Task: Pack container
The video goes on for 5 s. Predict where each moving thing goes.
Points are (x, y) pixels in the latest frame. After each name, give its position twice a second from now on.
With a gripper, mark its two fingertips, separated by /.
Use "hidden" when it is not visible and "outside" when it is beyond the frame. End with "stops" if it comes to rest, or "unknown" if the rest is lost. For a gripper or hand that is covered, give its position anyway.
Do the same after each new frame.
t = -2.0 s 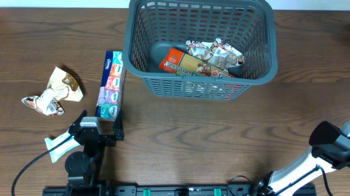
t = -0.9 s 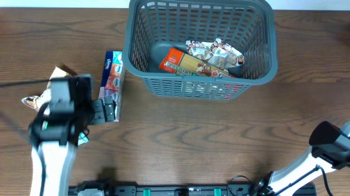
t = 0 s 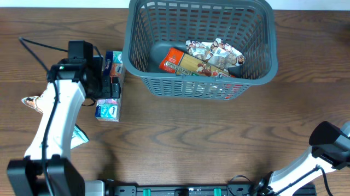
multicolour tissue multipack: (110, 85) (110, 85) (110, 85) (111, 85) (111, 80) (61, 58) (88, 29) (147, 14) (173, 26) (184, 32) (185, 34)
robot's left gripper: (89, 91)/(117, 90) (96, 92)/(122, 92) (100, 97)/(125, 97) (106, 100)/(122, 101) (108, 96)/(112, 96) (60, 79)/(66, 77) (80, 28)/(89, 27) (165, 7)/(173, 8) (181, 39)/(187, 40) (181, 48)/(187, 49) (180, 51)/(187, 52)

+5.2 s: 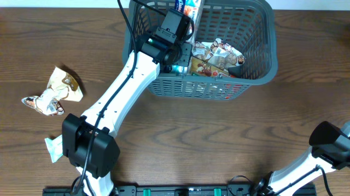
multicolour tissue multipack: (185, 34) (185, 40) (184, 45) stops
robot's left gripper: (179, 51)/(187, 53) (174, 49)/(192, 54) (161, 28)/(182, 32) outside outside/(24, 25) outside/(13, 41) (16, 87)/(40, 59) (30, 140)/(51, 109) (66, 155)/(71, 126) (68, 149)/(64, 122) (61, 155)/(52, 130)

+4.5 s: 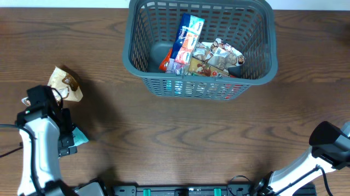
small teal packet: (66, 142) (66, 142) (66, 142) (66, 142) (65, 140) (64, 137) (58, 102) (102, 42) (150, 19) (170, 37) (163, 50)
robot's left gripper: (67, 151)/(63, 124) (60, 154)/(52, 129) (68, 160)/(61, 136) (68, 158)/(61, 135) (65, 151)/(60, 136) (62, 144)/(62, 142) (57, 103)/(57, 101) (59, 2)/(60, 1) (166, 11)/(167, 10) (170, 33)/(171, 32) (161, 34)/(171, 33)

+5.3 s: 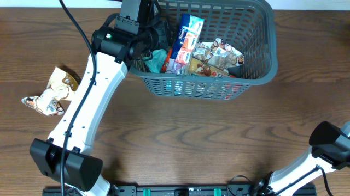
robot's left gripper: (159, 34)/(173, 32) (128, 7)/(145, 3) (36, 25)/(57, 15) (2, 51)/(10, 29) (12, 50)/(30, 40) outside/(10, 61) (41, 85)/(40, 69) (62, 100)/(57, 80) (59, 98)/(52, 75) (53, 101)/(44, 78) (56, 105)/(46, 84)

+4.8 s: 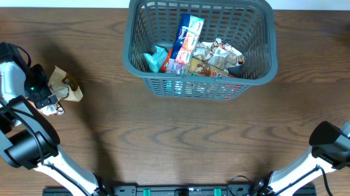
crumpled beige pouch: (54, 93) (56, 94) (57, 96) (59, 95) (56, 30) (151, 20) (187, 40) (200, 54) (219, 57) stops
robot's left gripper: (54, 101)/(44, 79) (59, 113)/(49, 92) (53, 103)/(53, 102) (55, 97)/(55, 95) (43, 9)/(45, 7) outside (210, 28)/(212, 28) (204, 48)/(212, 49) (192, 41)/(214, 43) (101, 2)/(139, 1) (20, 88)/(66, 80)

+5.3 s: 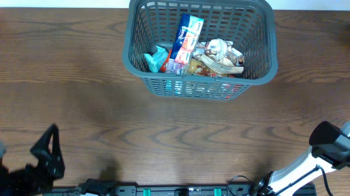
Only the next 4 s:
robot's left gripper: outside/(47, 126) (35, 159)/(71, 143) (43, 162)/(77, 142) (47, 126)/(84, 113) (61, 111)/(96, 105) (66, 116)/(98, 110) (69, 120)/(100, 115) stops

